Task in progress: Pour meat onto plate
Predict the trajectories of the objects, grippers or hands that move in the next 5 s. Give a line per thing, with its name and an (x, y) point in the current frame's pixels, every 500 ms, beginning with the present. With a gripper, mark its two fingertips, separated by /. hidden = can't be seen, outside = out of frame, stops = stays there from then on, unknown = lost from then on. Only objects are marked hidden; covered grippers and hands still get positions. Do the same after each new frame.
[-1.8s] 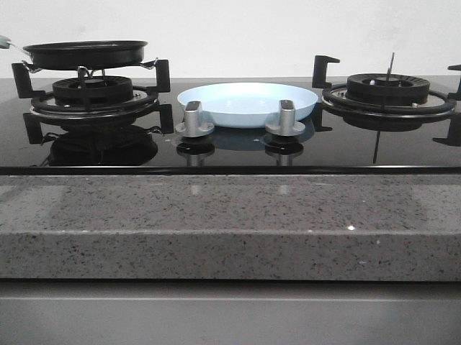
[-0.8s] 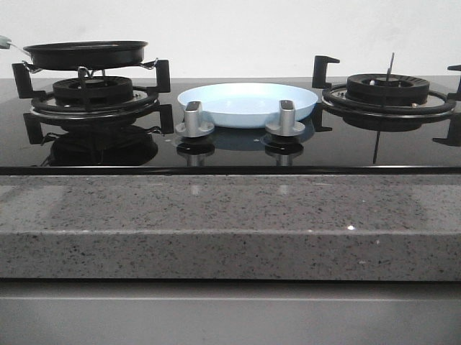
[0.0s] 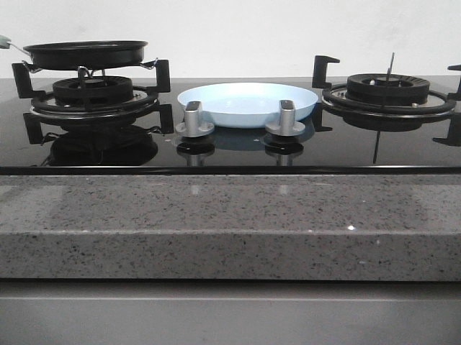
robot's right gripper: outside outside outside outside outside outside outside (336, 22)/(376, 30) (301, 59)/(326, 65) (297, 90)/(318, 94) (292, 90)/(310, 94)

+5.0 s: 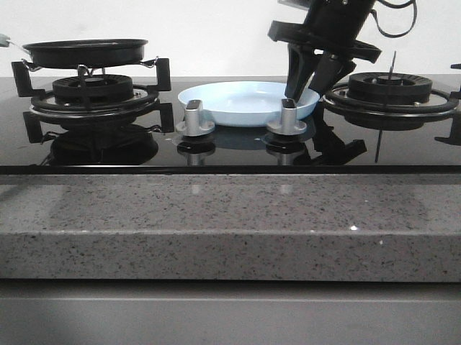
light blue plate: (248, 104) (244, 101) (245, 37) (262, 28) (251, 66) (238, 79) stops
robot's right gripper: (292, 90)/(310, 94) (298, 89)/(299, 89) (307, 13)/(309, 13) outside (329, 55)/(331, 56) (325, 49)/(327, 50) (324, 56)/(326, 56) stops

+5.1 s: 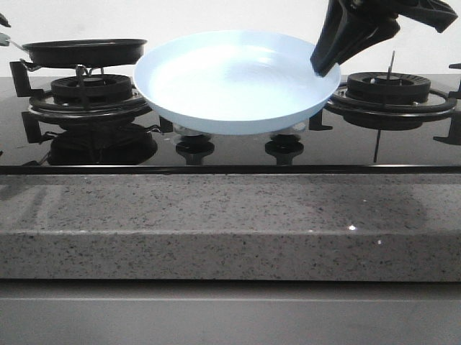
black frying pan: (84, 55) (84, 55) (83, 52) (71, 46) (78, 14) hidden (212, 5) (204, 6) (209, 9) (207, 6) (185, 3)
brown meat pieces: hidden hidden hidden (86, 44) (92, 11) hidden (228, 7) (208, 18) (212, 32) (219, 52) (227, 79)

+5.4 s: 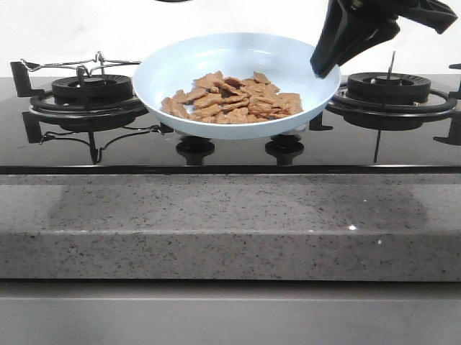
black frying pan: (167, 0) hidden (89, 33) (88, 39) (87, 46) (85, 54) stops
robot's left gripper: outside outside outside outside outside outside outside/(1, 9) outside outside outside outside

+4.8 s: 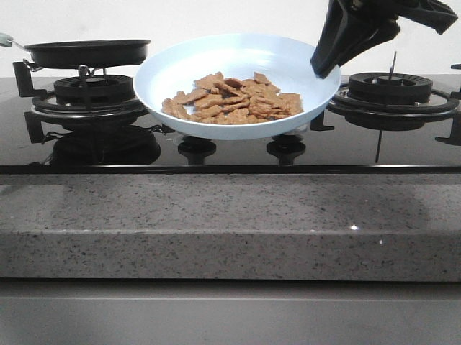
light blue plate: (237, 86) (237, 86) (234, 63) (231, 34) (230, 59) (228, 84) (227, 103) stops
brown meat pieces: (233, 101) (233, 101) (228, 74) (223, 41) (224, 64) (224, 87) (225, 106) stops
robot's right gripper: (324, 58)/(326, 59) (324, 58)/(326, 59) (324, 58)/(326, 59) (318, 16)/(320, 17) (293, 60)/(295, 61) (286, 84)/(293, 87) (314, 29)/(321, 32) outside outside outside outside

